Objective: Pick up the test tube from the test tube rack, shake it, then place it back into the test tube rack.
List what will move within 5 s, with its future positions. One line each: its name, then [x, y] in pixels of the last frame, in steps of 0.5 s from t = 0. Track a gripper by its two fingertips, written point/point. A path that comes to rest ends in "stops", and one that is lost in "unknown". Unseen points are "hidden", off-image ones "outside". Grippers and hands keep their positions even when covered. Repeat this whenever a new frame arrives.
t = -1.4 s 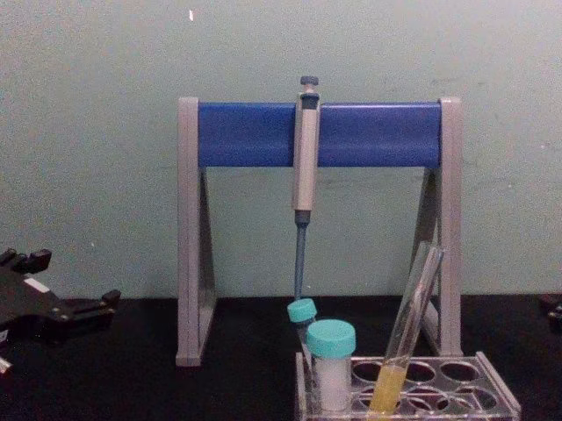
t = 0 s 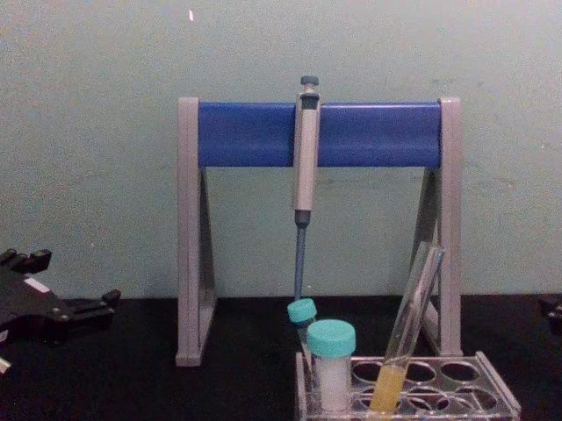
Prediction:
robot's right gripper: [547, 301]/outside [547, 301]/outside [545, 313]/outside [507, 337]/outside [425, 342]/[487, 315] [384, 326]/[442, 308] [374, 322]/[432, 305] [372, 322]/[430, 307] [378, 319]/[423, 307] [394, 315]/[412, 311] [397, 315]/[411, 311]

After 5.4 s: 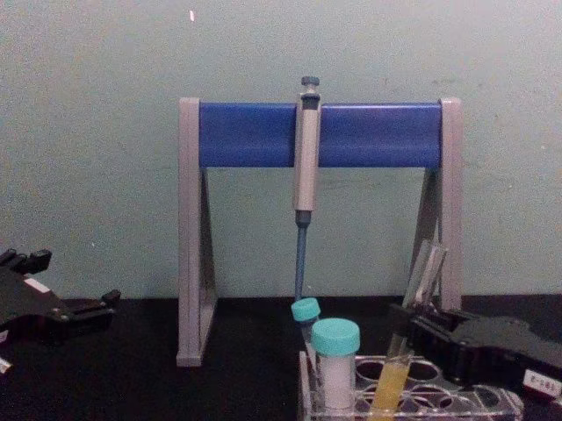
glass test tube with yellow liquid: [407, 332] [393, 325] [392, 321] [395, 277] [405, 239] [414, 200] [420, 200] [409, 201] [406, 203] [441, 202] [432, 214]
robot's right gripper: [397, 314]/[411, 310] [380, 309]/[395, 301] [376, 303]/[390, 293] [380, 245]/[395, 236] [395, 186]/[409, 179] [401, 171]/[415, 165] [437, 175]/[452, 168] [392, 187]/[406, 181] [397, 171]/[411, 165] [428, 169]/[442, 163] [442, 192]/[456, 185]

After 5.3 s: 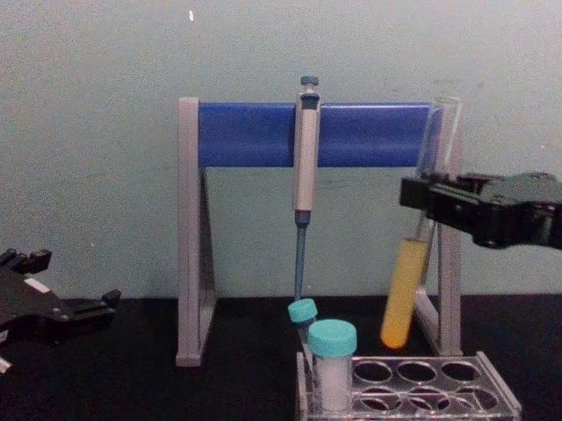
glass test tube with yellow liquid: [421, 223] [415, 199] [442, 201] [449, 221] [399, 206] [418, 195] [430, 193] [430, 194] [415, 215] [402, 247] [398, 269]
robot's right gripper: [407, 187]/[421, 181] [401, 164]/[415, 160] [433, 166]/[447, 162] [435, 193]/[449, 186] [382, 169]/[395, 163] [408, 164]/[422, 159] [419, 164]/[433, 158] [417, 160]/[431, 155] [401, 176]/[415, 171] [387, 215]/[400, 208] [385, 236]/[398, 228]

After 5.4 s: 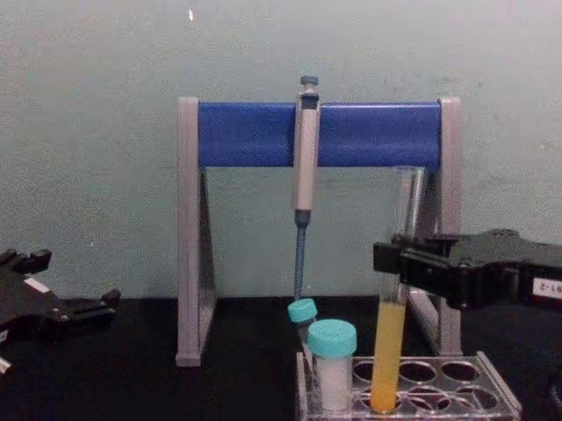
glass test tube with yellow liquid: [394, 289] [388, 309] [385, 318] [383, 325] [382, 329] [378, 330] [368, 329] stops
robot's right gripper: [379, 251]/[392, 244] [371, 277]/[384, 269] [367, 295]/[380, 287] [366, 313]/[378, 305] [364, 317]/[377, 309] [362, 319]/[378, 308] [348, 326]/[388, 300] [344, 329]/[394, 296] [365, 207]/[420, 180] [483, 180]/[559, 157] [512, 303]/outside

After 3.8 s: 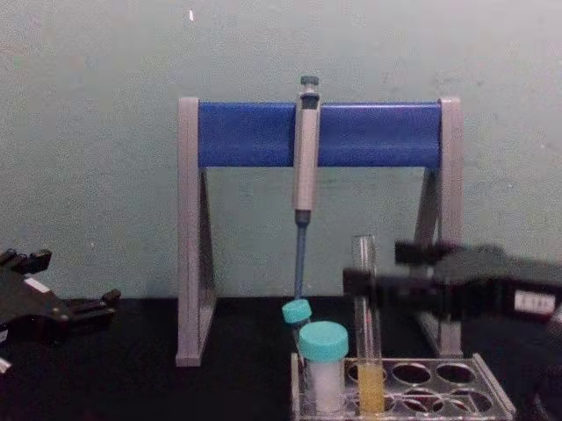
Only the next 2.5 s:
robot's right gripper: [346, 281]/[398, 250] [434, 155]/[502, 129] [516, 257]/outside [508, 344]/outside [506, 361]/outside [506, 358]/outside

